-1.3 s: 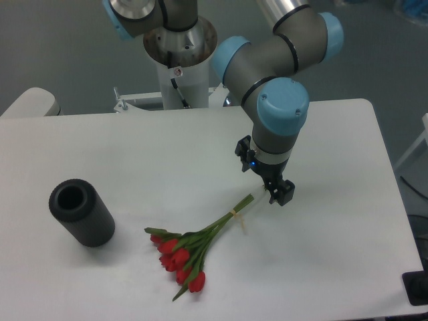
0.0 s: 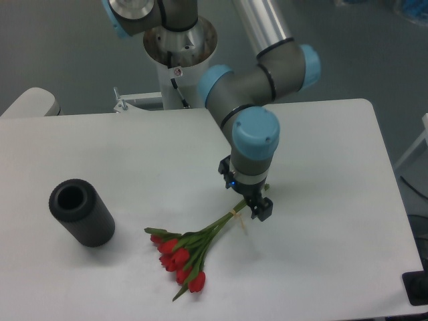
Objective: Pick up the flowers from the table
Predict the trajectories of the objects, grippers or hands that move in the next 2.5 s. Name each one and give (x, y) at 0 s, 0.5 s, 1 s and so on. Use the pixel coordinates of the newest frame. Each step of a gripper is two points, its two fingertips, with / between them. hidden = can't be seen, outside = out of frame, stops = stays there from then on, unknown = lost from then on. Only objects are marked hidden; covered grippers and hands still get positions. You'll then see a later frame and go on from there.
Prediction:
bunch of red tulips: (197, 241) (197, 241) (197, 241) (199, 243) (208, 238) (224, 223)
gripper: (254, 214)/(231, 186) (239, 228)/(214, 204) (226, 240)/(201, 218) (217, 234)/(212, 230) (222, 228)/(220, 227) (239, 212)/(239, 212)

